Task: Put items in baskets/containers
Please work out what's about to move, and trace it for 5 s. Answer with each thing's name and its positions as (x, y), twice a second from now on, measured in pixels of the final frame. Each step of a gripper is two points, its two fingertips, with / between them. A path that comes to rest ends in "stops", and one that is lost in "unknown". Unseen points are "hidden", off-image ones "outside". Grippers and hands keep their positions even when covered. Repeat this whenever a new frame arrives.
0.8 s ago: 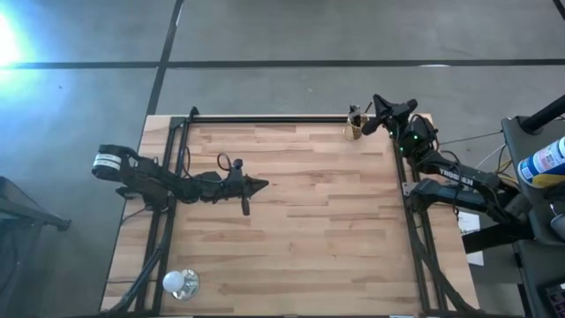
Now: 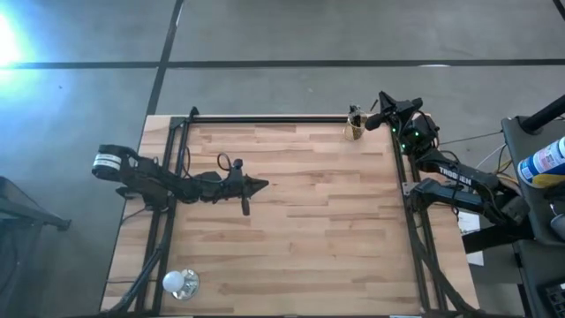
black pen: (375, 103) (374, 101) (363, 102) (360, 109) (358, 117) stops
robot's left gripper: (269, 183)/(269, 183) (269, 183)/(269, 183) (269, 182)/(269, 182) (269, 183)/(269, 183) (269, 183)/(269, 183) (268, 181)/(268, 181) (255, 168)/(255, 168) (236, 164)/(236, 164) (228, 164)/(228, 164) (222, 162)/(222, 162) (219, 162)/(219, 162)
robot's right gripper: (380, 93)/(381, 93) (380, 90)/(380, 90) (367, 91)/(367, 91) (367, 100)/(368, 100) (360, 110)/(360, 109) (359, 113)/(364, 112) (352, 122)/(353, 122) (348, 155)/(348, 155) (364, 163)/(364, 163) stops

